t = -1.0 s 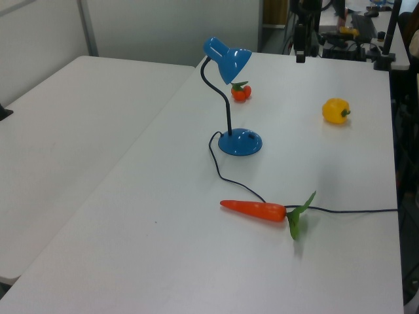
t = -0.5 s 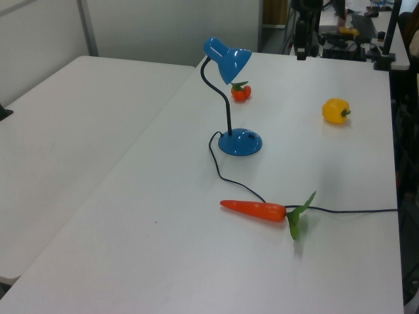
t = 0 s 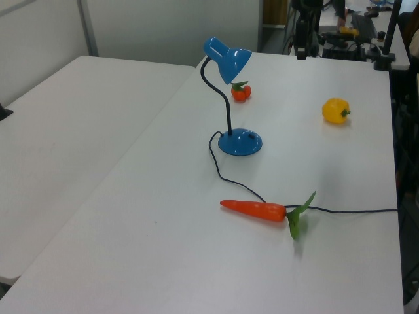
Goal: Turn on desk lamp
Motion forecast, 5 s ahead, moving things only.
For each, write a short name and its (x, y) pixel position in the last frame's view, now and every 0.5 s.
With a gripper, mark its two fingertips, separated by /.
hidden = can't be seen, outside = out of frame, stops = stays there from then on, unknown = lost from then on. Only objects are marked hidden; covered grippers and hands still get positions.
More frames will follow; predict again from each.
gripper: (308, 44)/(302, 58) (308, 43)/(302, 58) (307, 48)/(302, 59) (305, 55)/(304, 56) (305, 55)/(304, 56) (301, 71)/(301, 71) (297, 103)/(297, 103) (295, 108)/(295, 108) (283, 111)/(283, 111) (275, 125)/(274, 125) (266, 136)/(266, 136)

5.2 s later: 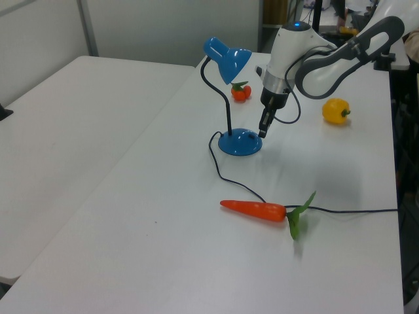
gripper: (262, 137)/(262, 137) (254, 134)/(254, 134) (250, 134)/(250, 134) (249, 135)/(249, 135) (248, 134)/(248, 135) (247, 135)/(247, 135) (246, 134)/(246, 135) (255, 134)/(255, 134) (286, 116)/(286, 116) (304, 74)/(304, 74) (306, 54)/(305, 57)

